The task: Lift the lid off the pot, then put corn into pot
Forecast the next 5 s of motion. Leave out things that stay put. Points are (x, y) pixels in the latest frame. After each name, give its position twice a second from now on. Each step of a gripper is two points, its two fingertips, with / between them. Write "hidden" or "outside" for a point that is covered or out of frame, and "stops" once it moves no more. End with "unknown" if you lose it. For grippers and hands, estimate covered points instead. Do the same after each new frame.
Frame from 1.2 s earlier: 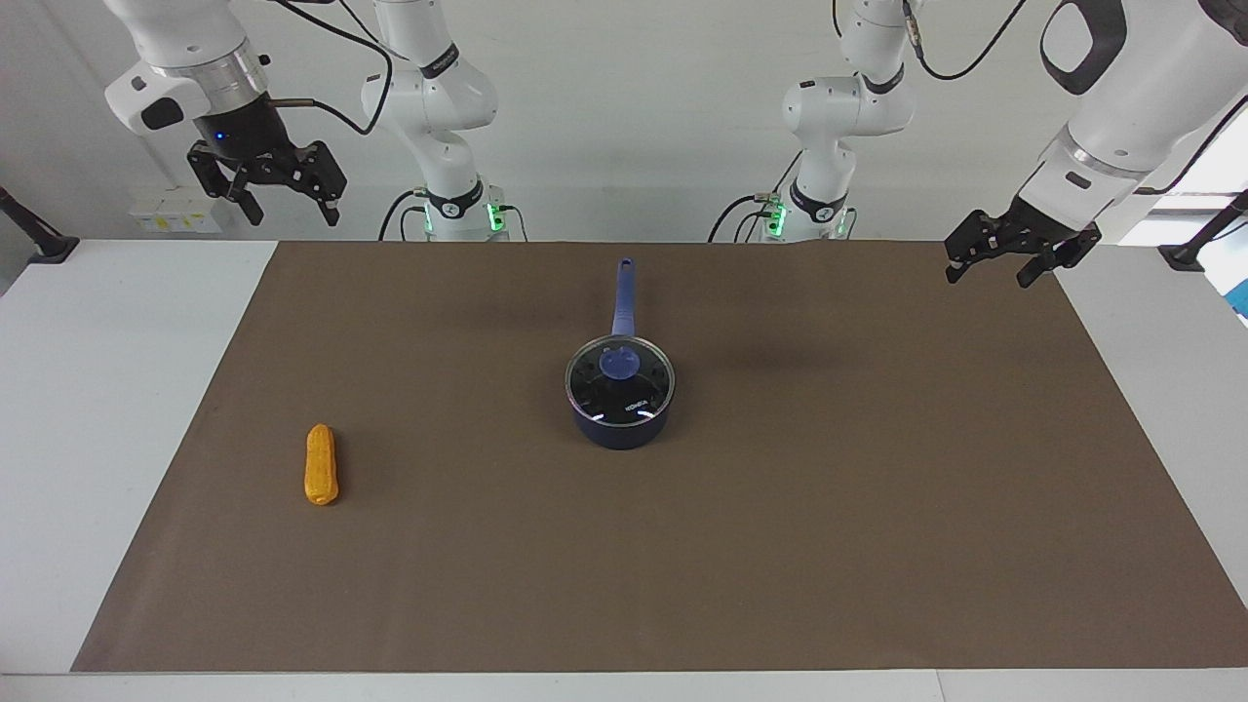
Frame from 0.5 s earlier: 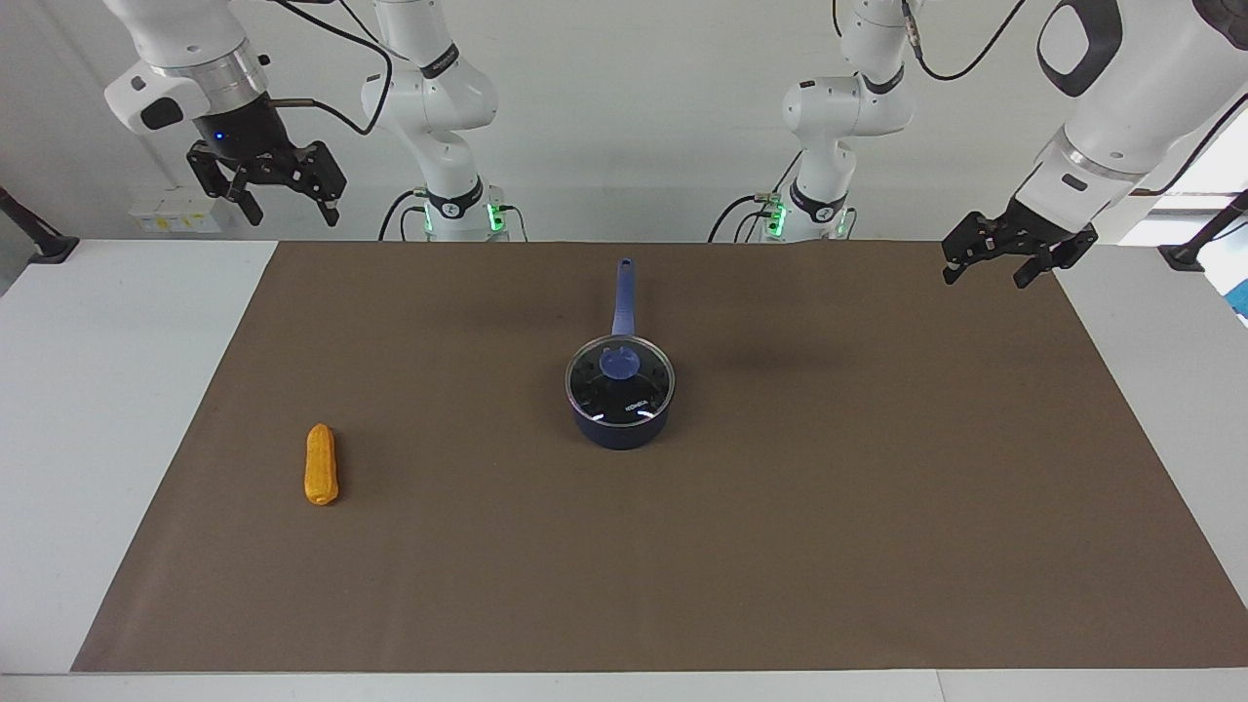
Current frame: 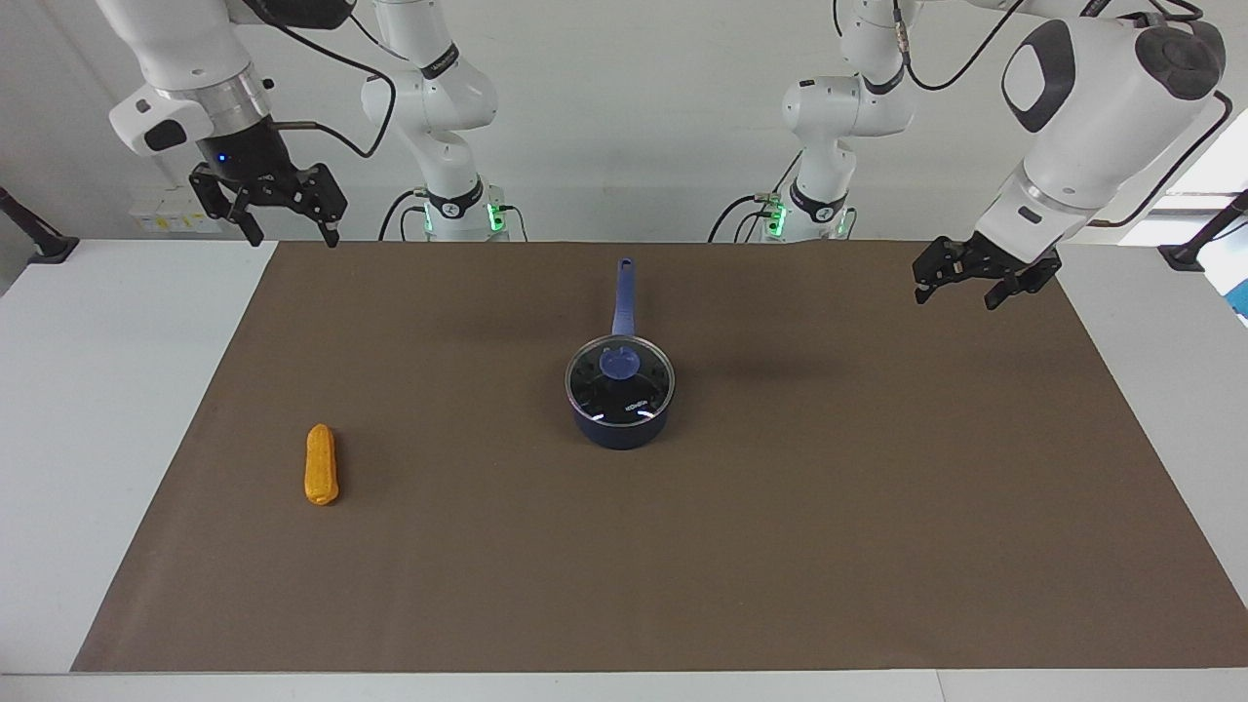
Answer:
yellow corn cob: (322, 464) (322, 464) (322, 464) (322, 464) (320, 465) (316, 465) (294, 413) (285, 365) (287, 361) (320, 333) (426, 329)
glass lid with blue knob: (620, 378) (620, 378) (620, 378) (620, 378) (620, 378) (620, 378) (620, 378) (620, 378) (624, 376) (647, 378) (726, 400)
robot's left gripper: (923, 299)/(988, 304) (857, 337)/(920, 342) (775, 363)/(834, 365) (702, 381)/(758, 378) (639, 369)/(695, 363) (591, 375)/(646, 364) (593, 385)/(646, 374) (599, 383)/(644, 375) (609, 380)/(637, 375) (625, 376)/(651, 371) (706, 401)/(734, 400)
robot's right gripper: (260, 243)/(331, 245) (282, 375)/(349, 373) (285, 465)/(348, 462) (295, 495)/(355, 485) (310, 499)/(342, 492) (303, 500)/(331, 494) (283, 448)/(313, 441) (277, 402)/(307, 394) (279, 399)/(309, 391) (294, 361)/(325, 354) (410, 358)/(440, 355)

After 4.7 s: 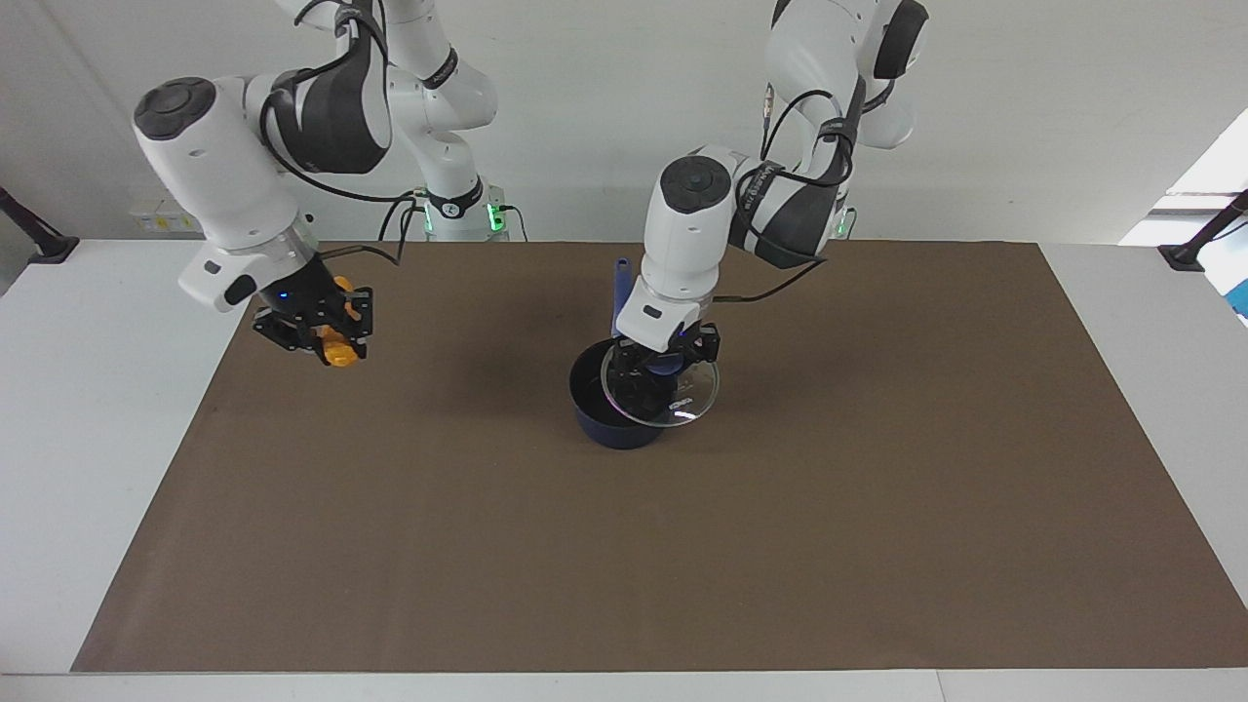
yellow corn cob: (339, 324) (473, 333) (578, 332) (615, 365) (620, 374) (625, 382) (628, 390) stops
glass lid with blue knob: (659, 380) (763, 411) (859, 429) (907, 417) (909, 387) (908, 365) stops
robot's left gripper: (645, 381)/(673, 376) (748, 410)/(776, 412) (848, 427)/(876, 433) (902, 418)/(929, 427) (919, 385)/(943, 395) (894, 357)/(926, 371) (903, 359)/(956, 378) (900, 365)/(957, 375) (906, 357)/(967, 358) (950, 340)/(1012, 338) (965, 285)/(1029, 284)
robot's right gripper: (328, 360)/(358, 354) (461, 363)/(490, 361) (568, 360)/(595, 359) (608, 396)/(634, 394) (614, 404)/(639, 401) (610, 405)/(635, 401) (606, 405)/(636, 401) (583, 399)/(639, 392) (478, 345)/(544, 345) (371, 286)/(441, 288) (306, 240)/(375, 245)

